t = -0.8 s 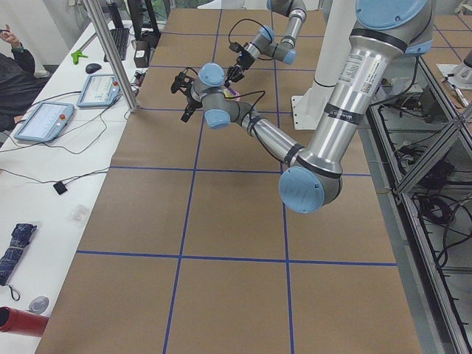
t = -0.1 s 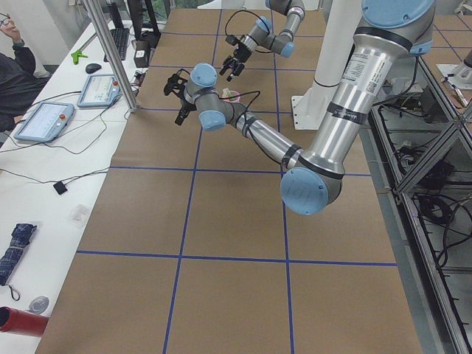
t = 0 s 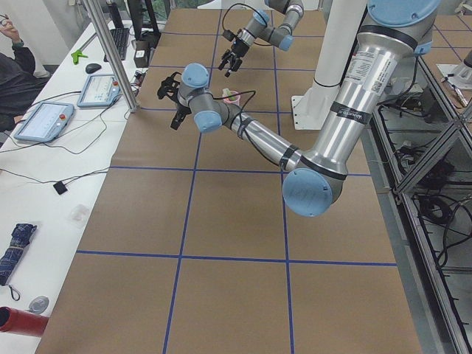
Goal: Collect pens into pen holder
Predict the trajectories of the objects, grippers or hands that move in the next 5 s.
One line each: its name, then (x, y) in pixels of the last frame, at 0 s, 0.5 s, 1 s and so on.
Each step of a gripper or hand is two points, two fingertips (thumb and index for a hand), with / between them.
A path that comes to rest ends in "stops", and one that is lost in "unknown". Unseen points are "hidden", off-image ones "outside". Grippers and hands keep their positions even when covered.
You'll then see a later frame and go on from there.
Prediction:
person's hand: (2, 25)/(6, 18) (2, 27)/(6, 21) (2, 29)/(7, 24) (3, 29)/(9, 22) (3, 30)/(10, 22) (3, 31)/(10, 24) (3, 32)/(10, 25) (4, 34)/(11, 27) (7, 37)/(15, 31) (8, 35)/(17, 28) (8, 31)/(16, 24)
robot's left gripper: (176, 128)/(186, 112) (163, 159)/(174, 141) (162, 219)/(172, 197) (174, 260)/(186, 236) (181, 266)/(191, 241) (180, 262)/(190, 237) (185, 258)/(194, 232) (189, 255)/(198, 230) stops
robot's right gripper: (226, 77)/(220, 71) (220, 54)/(218, 45) (220, 37)/(218, 27) (224, 31)/(223, 21) (220, 20)/(220, 10) (222, 14)/(222, 6) (228, 13)/(229, 7) (229, 12)/(230, 6) (229, 8)/(230, 2) (232, 6)/(233, 2) (233, 5)/(235, 1)

